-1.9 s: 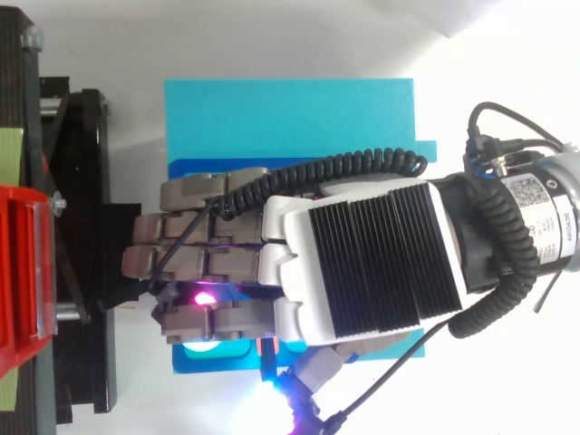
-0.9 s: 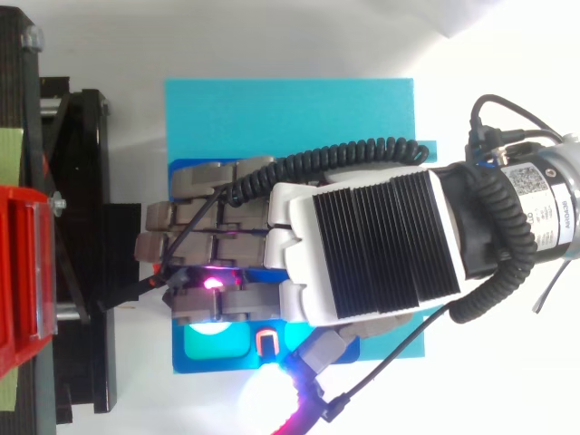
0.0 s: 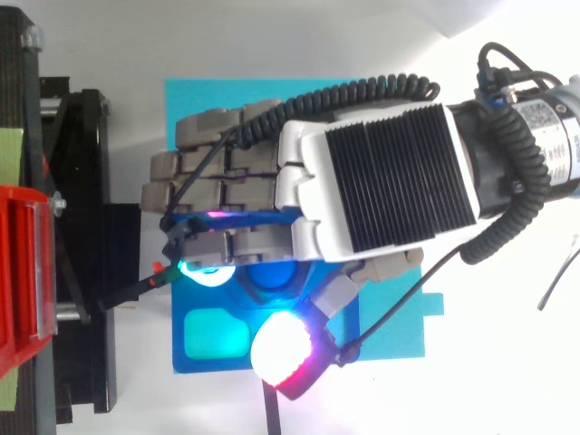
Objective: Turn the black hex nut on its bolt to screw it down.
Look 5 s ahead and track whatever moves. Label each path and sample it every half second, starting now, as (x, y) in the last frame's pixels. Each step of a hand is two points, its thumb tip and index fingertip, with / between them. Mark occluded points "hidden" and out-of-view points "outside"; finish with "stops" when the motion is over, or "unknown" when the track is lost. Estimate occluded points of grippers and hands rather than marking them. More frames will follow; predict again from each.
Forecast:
five-fingered robot hand: (275, 353)/(198, 264) (286, 320)/(202, 230) (283, 332)/(194, 238) (266, 390)/(180, 295) (265, 407)/(188, 315) (271, 400)/(196, 309) (276, 393)/(204, 304) (280, 369)/(200, 280) (291, 344)/(204, 263) (297, 333)/(207, 253) (302, 320)/(210, 241)

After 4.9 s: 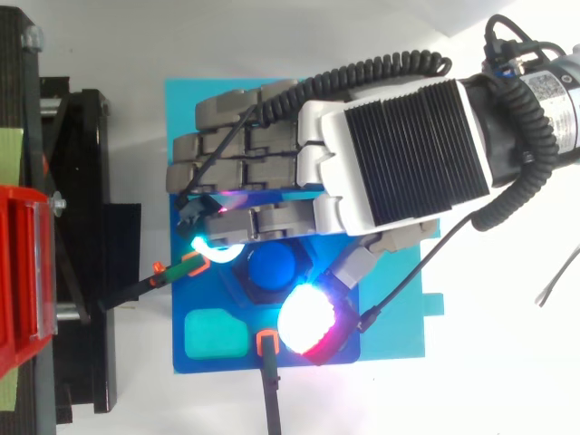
five-fingered robot hand: (301, 321)/(210, 241) (305, 315)/(209, 241) (310, 309)/(208, 242) (308, 337)/(200, 258) (303, 389)/(187, 285) (302, 400)/(191, 295) (304, 395)/(199, 293) (304, 394)/(202, 293) (305, 391)/(204, 293) (307, 380)/(205, 283) (304, 334)/(206, 259)

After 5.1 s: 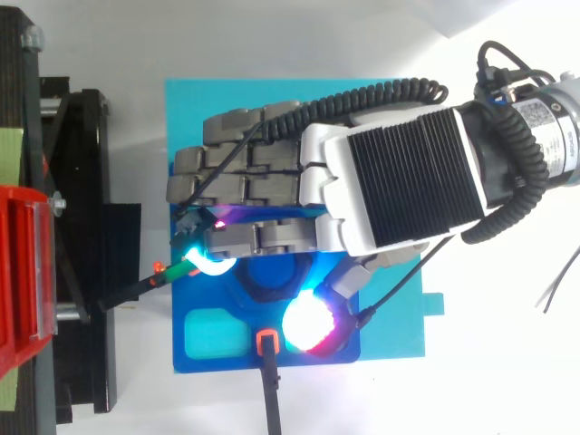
five-fingered robot hand: (304, 323)/(206, 254) (306, 310)/(208, 246) (307, 305)/(209, 243) (307, 308)/(209, 246) (304, 316)/(202, 251) (324, 327)/(206, 254) (376, 337)/(234, 250) (435, 286)/(310, 182) (564, 295)/(433, 172) outside outside

